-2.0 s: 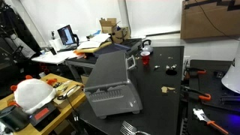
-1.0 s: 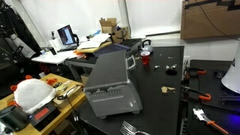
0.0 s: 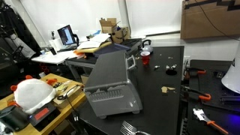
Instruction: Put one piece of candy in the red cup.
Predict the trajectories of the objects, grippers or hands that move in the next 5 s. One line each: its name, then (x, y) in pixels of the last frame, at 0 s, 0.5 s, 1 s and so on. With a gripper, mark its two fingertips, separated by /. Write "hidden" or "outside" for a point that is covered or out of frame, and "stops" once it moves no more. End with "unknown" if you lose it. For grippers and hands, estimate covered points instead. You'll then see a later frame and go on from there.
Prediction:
gripper: outside outside outside outside (160, 6)/(153, 8) (153, 20)/(145, 23) (150, 30)/(141, 35) (151, 35)/(141, 40) (156, 40)/(145, 44) (157, 47)/(146, 51) (160, 53)/(150, 57)

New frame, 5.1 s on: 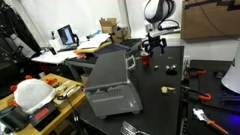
gripper: (162, 54)/(151, 57) (167, 56)/(156, 59) (169, 59)/(158, 62) (166, 59)/(155, 62) (165, 60)/(154, 63) (165, 60)/(154, 63) (165, 60)/(154, 63) (164, 60)/(153, 62) (163, 62)/(152, 64) (162, 64)/(152, 66) (161, 65)/(152, 66)

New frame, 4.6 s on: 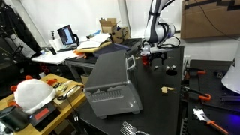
small wrapped candy: (157, 67) (157, 67) (157, 67) (157, 67) (157, 67) (158, 64) (158, 57) (153, 52) (146, 49) (143, 49) (141, 46)
gripper: (162, 64)/(151, 66) (161, 66)/(152, 67) (157, 66)/(155, 67) (157, 66)/(156, 67) (156, 67)/(156, 67) (156, 64)/(156, 64) (157, 57)/(157, 57) (152, 50)/(151, 50) (144, 48)/(143, 48) (140, 48)/(140, 48) (140, 45)/(140, 45)

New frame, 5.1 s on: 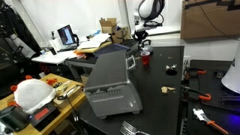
small wrapped candy: (141, 46) (141, 45) (143, 46) (144, 47) (145, 49) (145, 52) hidden hidden hidden hidden hidden
gripper: (139, 44)/(139, 44) (140, 44)/(140, 44) (142, 44)/(142, 44) (143, 45)/(143, 45) (144, 46)/(144, 46) (144, 48)/(142, 48) (147, 46)/(140, 49) (150, 45)/(140, 49) (153, 42)/(143, 47) (154, 38)/(145, 44) (156, 36)/(147, 42)

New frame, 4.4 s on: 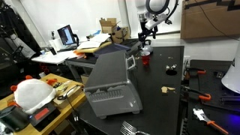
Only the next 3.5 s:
gripper: (153, 39)/(145, 45) (156, 36)/(147, 43) (158, 33)/(149, 39) (160, 28)/(151, 34) (163, 21)/(154, 27) (167, 13)/(158, 19) (165, 12)/(157, 17) (164, 13)/(156, 18)

